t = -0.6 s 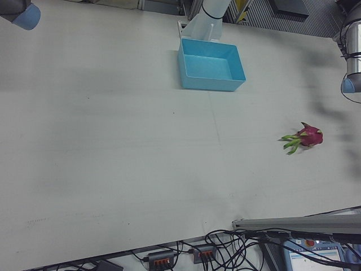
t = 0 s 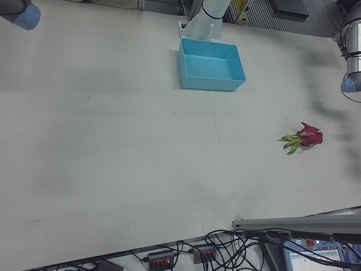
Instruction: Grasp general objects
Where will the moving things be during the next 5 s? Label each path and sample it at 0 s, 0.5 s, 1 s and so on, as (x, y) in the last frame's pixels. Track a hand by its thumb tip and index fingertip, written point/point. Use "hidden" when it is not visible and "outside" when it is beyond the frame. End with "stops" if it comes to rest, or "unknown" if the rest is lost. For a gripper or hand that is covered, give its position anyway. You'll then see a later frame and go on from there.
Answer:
white five-fingered robot hand: outside outside outside outside (326, 120)/(329, 136) (320, 122)/(319, 142) (314, 124)/(310, 146) (308, 125)/(304, 144) (305, 126)/(303, 140) (306, 124)/(305, 135) (307, 121)/(306, 131)

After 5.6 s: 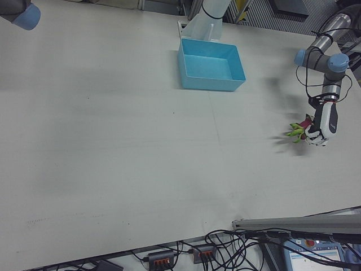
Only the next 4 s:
pink dragon fruit: (306, 129) (292, 116) (277, 99) (255, 67) (237, 57) (224, 61) (210, 66) (206, 61) (205, 56)
white five-fingered robot hand: (309, 117)/(309, 126) (299, 106)/(296, 113) (286, 93)/(282, 96) (263, 65)/(257, 66) (246, 50)/(237, 51) (234, 43)/(222, 46) (222, 36)/(208, 42) (243, 61)/(232, 69) (262, 84)/(255, 93)

